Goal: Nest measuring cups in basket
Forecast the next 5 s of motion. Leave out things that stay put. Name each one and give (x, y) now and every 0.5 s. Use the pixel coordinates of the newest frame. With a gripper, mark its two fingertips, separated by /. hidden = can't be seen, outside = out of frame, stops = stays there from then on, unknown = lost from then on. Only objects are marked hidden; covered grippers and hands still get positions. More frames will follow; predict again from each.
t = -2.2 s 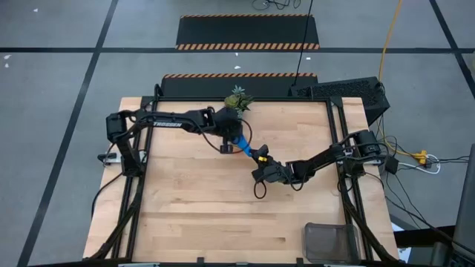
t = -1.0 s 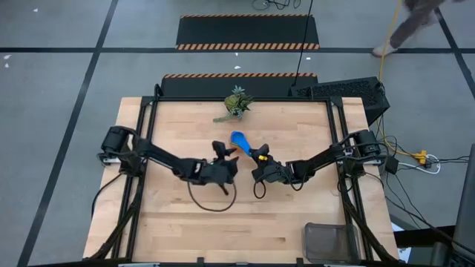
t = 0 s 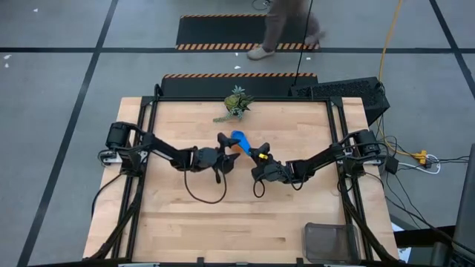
nested measuring cups: (240, 143) (240, 142) (240, 142) (240, 142) (240, 142) (240, 142) (239, 142) (238, 142) (237, 145) (237, 159) (235, 176)
robot's left gripper: (240, 142)/(239, 154) (241, 138)/(240, 149) (243, 138)/(241, 148) (243, 143)/(242, 147) (243, 143)/(242, 147) (244, 143)/(243, 147) (243, 144)/(243, 147) (243, 144)/(243, 147) (240, 138)/(241, 148) (228, 141)/(227, 155) (238, 167)/(235, 185)
robot's right gripper: (250, 154)/(249, 149) (249, 153)/(249, 149) (249, 152)/(249, 147) (247, 153)/(247, 148) (247, 152)/(247, 148) (248, 150)/(248, 145) (247, 148)/(248, 142) (247, 146)/(247, 143) (247, 147)/(247, 144) (249, 158)/(249, 155) (245, 175)/(244, 174)

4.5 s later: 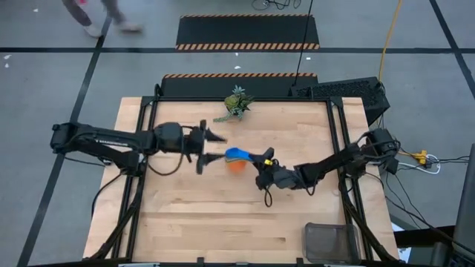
nested measuring cups: (237, 159) (235, 176) (232, 184) (231, 185) (231, 185) (231, 185) (231, 187) (231, 190) (231, 192) stops
robot's left gripper: (228, 141)/(227, 155) (238, 167)/(235, 185) (249, 173)/(249, 189) (245, 170)/(246, 188) (245, 175)/(245, 187) (245, 178)/(245, 186) (244, 184)/(244, 191) (243, 186)/(242, 194) stops
robot's right gripper: (249, 158)/(249, 155) (245, 175)/(244, 174) (245, 181)/(244, 180) (245, 183)/(244, 181) (245, 179)/(244, 178) (245, 179)/(244, 177) (244, 181)/(244, 179) (243, 187)/(242, 184) (242, 188)/(242, 185) (242, 191)/(241, 187) (239, 192)/(237, 188)

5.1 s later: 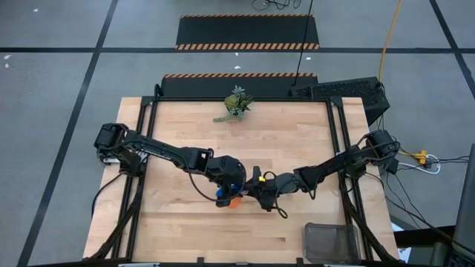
nested measuring cups: (230, 195) (232, 192) (249, 194) (272, 211) (290, 222) (308, 231) (315, 236) (318, 240) (320, 240) (322, 238) (324, 244)
robot's left gripper: (244, 188)/(242, 195) (245, 184)/(242, 199) (242, 171)/(241, 189) (246, 176)/(247, 195) (261, 196)/(264, 216) (286, 211)/(291, 233) (291, 213)/(296, 235) (291, 214)/(296, 237) (292, 219)/(296, 242) (292, 226)/(294, 250) (294, 235)/(290, 258)
robot's right gripper: (239, 191)/(237, 188) (240, 188)/(239, 186) (258, 190)/(257, 188) (285, 208)/(284, 205) (308, 222)/(308, 220) (328, 230)/(329, 228) (341, 233)/(342, 231) (341, 235)/(342, 233) (344, 235)/(345, 232) (348, 235)/(349, 232) (346, 231)/(347, 227)

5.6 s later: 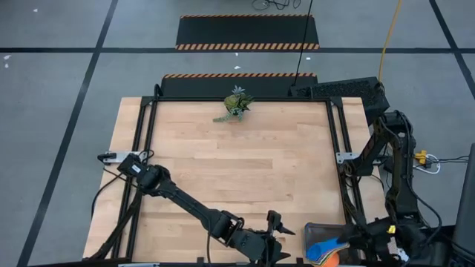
nested measuring cups: (326, 253) (316, 238) (305, 224) (290, 215) (280, 213) (280, 215) (282, 220) (281, 219) (281, 218) (281, 218) (286, 220)
gray plastic basket: (332, 244) (326, 238) (318, 231) (301, 220) (289, 218) stops
robot's left gripper: (295, 235)/(290, 255) (294, 234)/(290, 255) (294, 231)/(290, 251) (287, 223)/(284, 243) (280, 221)/(278, 241) (280, 215)/(279, 236) (281, 209)/(281, 229) stops
robot's right gripper: (343, 248)/(342, 245) (332, 232)/(330, 230) (316, 221)/(314, 219) (297, 215)/(296, 213) (290, 214)/(289, 212) (293, 216)/(293, 215) (294, 223)/(294, 223) (293, 222)/(292, 221) (295, 227)/(293, 225) (300, 227)/(296, 223) (307, 230)/(302, 224)

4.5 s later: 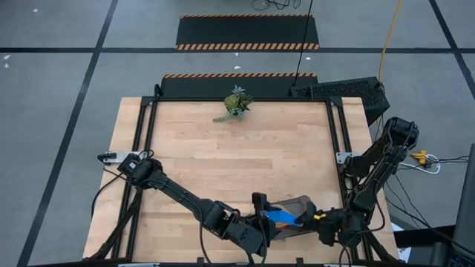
nested measuring cups: (281, 218) (286, 220) (287, 221) (288, 222) (289, 223) (293, 224) (298, 228) (299, 228) stops
gray plastic basket: (289, 217) (289, 217) (290, 217) (290, 217) (291, 218) (295, 219) (302, 223) (302, 224) (303, 224) (307, 225) (308, 225)
robot's left gripper: (281, 209)/(280, 229) (281, 209)/(281, 229) (275, 206)/(276, 226) (252, 197)/(256, 215) (257, 203)/(257, 214) (266, 200)/(266, 207) (275, 200)/(274, 207) (264, 219)/(263, 224) (274, 216)/(273, 221) (280, 208)/(280, 213) (278, 182)/(278, 187)
robot's right gripper: (300, 227)/(296, 223) (307, 230)/(302, 224) (308, 226)/(303, 219) (308, 221)/(304, 211) (312, 212)/(308, 201) (311, 209)/(308, 198) (311, 209)/(308, 198) (310, 207)/(307, 197) (310, 207)/(307, 196) (309, 205)/(307, 195) (303, 181)/(304, 173)

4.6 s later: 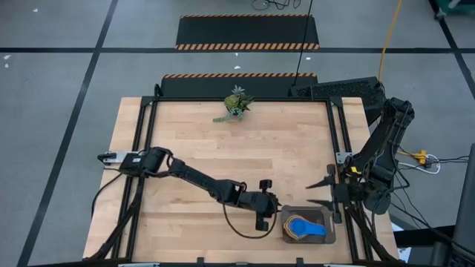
robot's left gripper: (281, 205)/(280, 210) (279, 177)/(279, 182) (262, 157)/(262, 162) (221, 140)/(222, 145) (206, 137)/(207, 142) (205, 138)/(207, 143) (204, 142)/(205, 146) (196, 146)/(197, 151) (194, 149)/(195, 154) stops
robot's right gripper: (308, 201)/(307, 190) (302, 178)/(302, 173) (297, 171)/(297, 170) (295, 158)/(295, 158) (289, 165)/(289, 165) (290, 170)/(290, 170) (292, 172)/(292, 172) (296, 163)/(296, 163) (298, 165)/(298, 165) (295, 160)/(295, 160) (296, 161)/(296, 161)

